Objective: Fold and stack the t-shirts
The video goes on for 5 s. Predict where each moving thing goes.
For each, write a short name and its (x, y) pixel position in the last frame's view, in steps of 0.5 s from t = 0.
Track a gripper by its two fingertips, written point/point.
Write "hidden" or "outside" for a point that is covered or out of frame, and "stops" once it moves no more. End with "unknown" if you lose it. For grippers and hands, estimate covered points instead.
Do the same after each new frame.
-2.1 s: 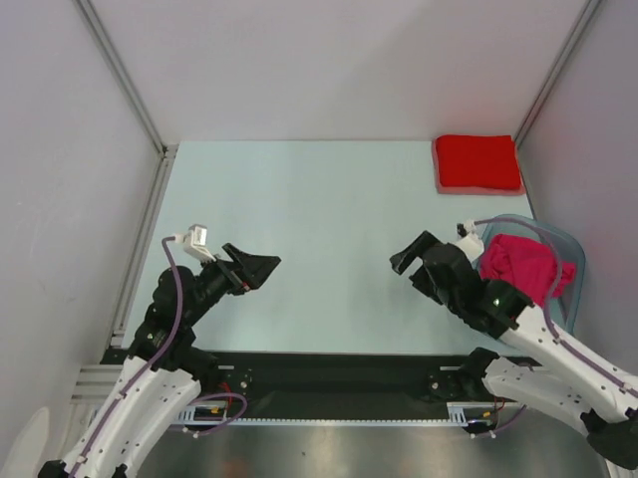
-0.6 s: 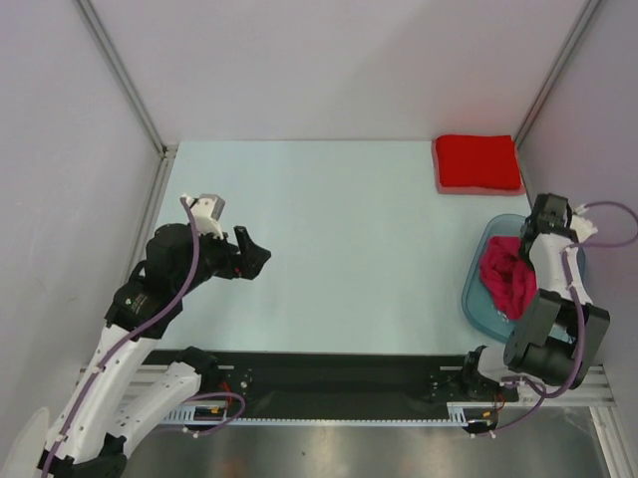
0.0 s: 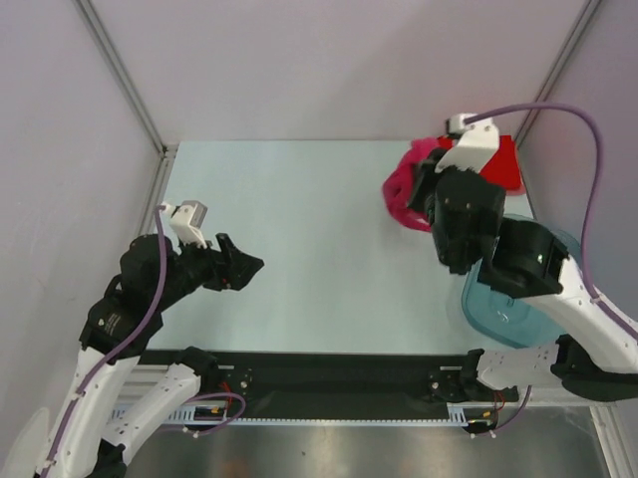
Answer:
pink t-shirt: (424, 191) (325, 285) (324, 286) (324, 286) (324, 286) (324, 285) (328, 275) (323, 252) (275, 246) (236, 277) (325, 262)
robot's left gripper: (237, 257)/(262, 260) (241, 273)/(263, 273) (290, 307)/(310, 309) (328, 323)/(346, 324) (331, 323)/(344, 323) (339, 315)/(341, 315) (337, 286)/(337, 286) (302, 192)/(302, 192) (128, 194)/(128, 194) (204, 139)/(204, 139) (333, 145)/(333, 145)
robot's right gripper: (419, 163)/(419, 163) (356, 251)/(395, 244) (370, 326)/(386, 328) (363, 340)/(383, 340) (371, 338)/(391, 340) (385, 338)/(404, 340) (391, 311)/(391, 311) (391, 206)/(391, 206) (306, 230)/(306, 230) (321, 187)/(321, 187) (393, 191)/(393, 191)

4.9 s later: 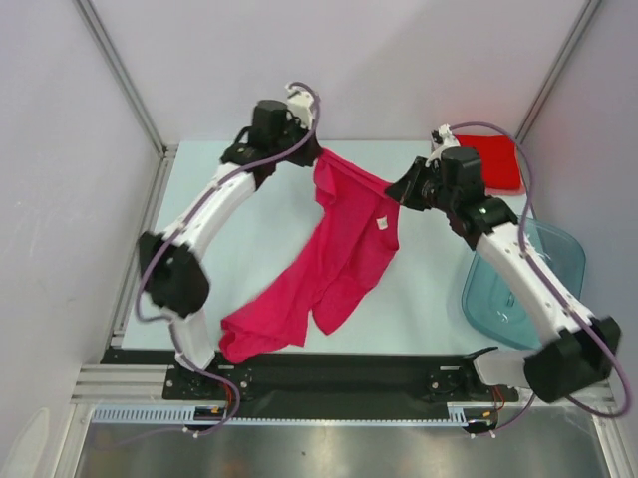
pink t-shirt: (324, 261) (327, 266) (327, 266) (327, 266) (327, 266) (328, 261) (337, 237) (337, 234) (341, 225) stops
robot's left gripper: (320, 149)/(320, 149) (288, 116)/(310, 117) (300, 244)/(321, 251) (299, 296)/(315, 301) (306, 309)/(317, 311) (305, 291)/(305, 291) (273, 215)/(273, 215) (261, 206)/(273, 208) (289, 262)/(299, 265) (307, 252)/(319, 255) (306, 250)/(316, 252)
robot's right gripper: (388, 191)/(388, 191) (405, 169)/(416, 172) (368, 281)/(387, 282) (348, 320)/(362, 323) (342, 319)/(350, 324) (343, 321)/(343, 321) (377, 304)/(377, 304) (402, 280)/(402, 280) (410, 202)/(410, 202) (410, 189)/(410, 189) (414, 195)/(414, 195)

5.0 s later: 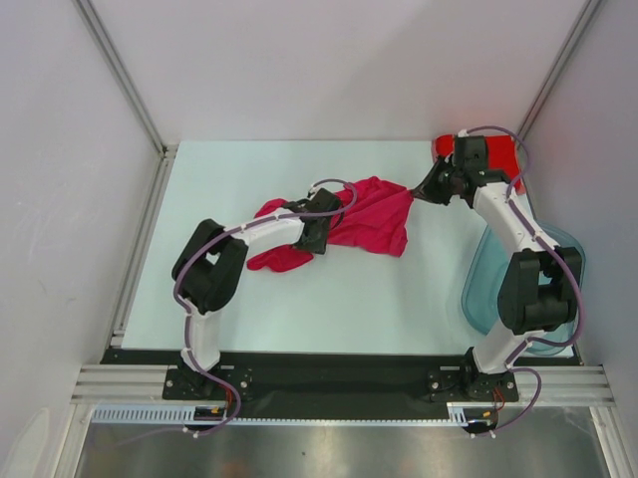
pink t-shirt: (341, 223) (341, 223) (343, 222) (334, 209) (315, 182) (314, 168) (305, 177) (347, 260) (353, 264) (330, 244) (328, 242)
robot's left gripper: (306, 249)/(317, 251) (310, 253)/(313, 253) (297, 257)/(297, 257) (231, 191)/(231, 191) (169, 154)/(169, 154) (145, 103)/(145, 103) (67, 127)/(67, 127) (50, 170)/(50, 170) (217, 173)/(217, 173) (215, 188)/(215, 188) (215, 180)/(215, 180)
robot's right gripper: (414, 194)/(414, 194) (415, 197)/(415, 197) (418, 192)/(418, 192) (447, 130)/(447, 130) (474, 94)/(474, 94) (496, 50)/(496, 50) (580, 45)/(580, 45) (618, 96)/(618, 96) (440, 106)/(440, 106) (384, 129)/(384, 129) (381, 132)/(381, 132)

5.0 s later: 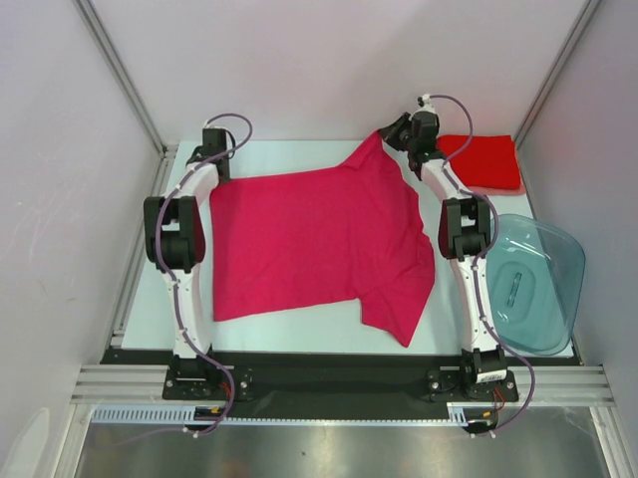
robot's left gripper: (215, 181)/(215, 181) (213, 183)/(213, 183) (189, 196)/(212, 191) (218, 244)/(235, 234) (237, 255)/(248, 245) (233, 234)/(244, 224) (232, 229)/(244, 220) (229, 208)/(241, 199) (228, 197)/(235, 189) (227, 194)/(231, 184) (223, 192)/(229, 179)
robot's right gripper: (381, 132)/(381, 132) (380, 130)/(380, 130) (404, 133)/(415, 142) (412, 206)/(422, 211) (425, 255)/(425, 255) (428, 267)/(428, 267) (441, 275)/(441, 275) (417, 206)/(425, 209) (408, 186)/(408, 186) (417, 189)/(417, 189) (418, 179)/(423, 181)

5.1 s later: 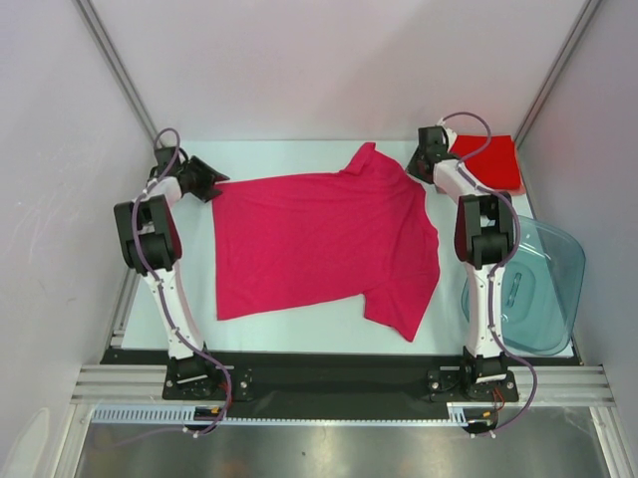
robot's left gripper: (222, 191)/(229, 179) (225, 175)/(234, 165) (214, 181)/(225, 173) (211, 192)/(221, 187) (226, 227)/(241, 220) (213, 298)/(222, 286) (218, 327)/(226, 313) (217, 327)/(222, 318) (209, 320)/(209, 320) (205, 321)/(206, 320) (203, 319)/(204, 317)
robot's right gripper: (412, 171)/(421, 176) (368, 127)/(381, 134) (380, 146)/(388, 149) (390, 151)/(401, 154) (388, 145)/(405, 151) (383, 254)/(403, 256) (395, 303)/(419, 307) (399, 322)/(418, 326) (398, 325)/(419, 330) (395, 339)/(410, 344) (398, 342)/(400, 342)

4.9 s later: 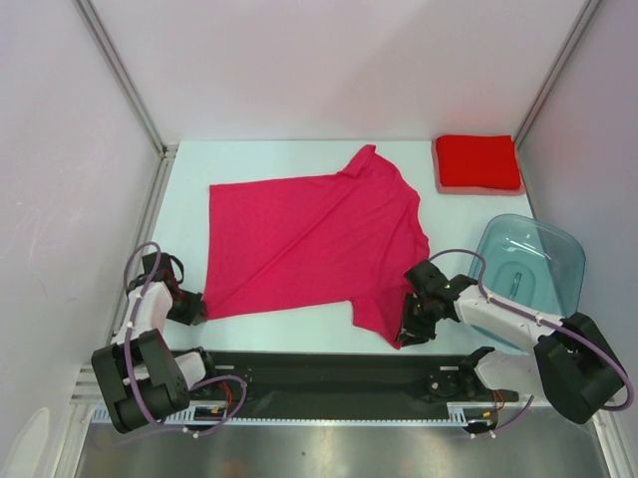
robot's left gripper: (203, 319)/(204, 317) (203, 318)/(203, 317) (201, 324)/(203, 319) (189, 312)/(197, 292) (216, 223)/(228, 214) (210, 182)/(222, 175) (208, 189)/(220, 183) (206, 194)/(219, 187) (209, 189)/(220, 184) (214, 189)/(220, 186) (218, 188)/(219, 187)
robot's right gripper: (396, 341)/(402, 343) (405, 347)/(405, 347) (411, 358)/(411, 358) (403, 257)/(417, 262) (396, 156)/(407, 159) (389, 155)/(397, 157) (383, 158)/(392, 162) (382, 162)/(390, 165) (381, 165)/(386, 167) (381, 165)/(386, 167) (386, 167)/(386, 167)

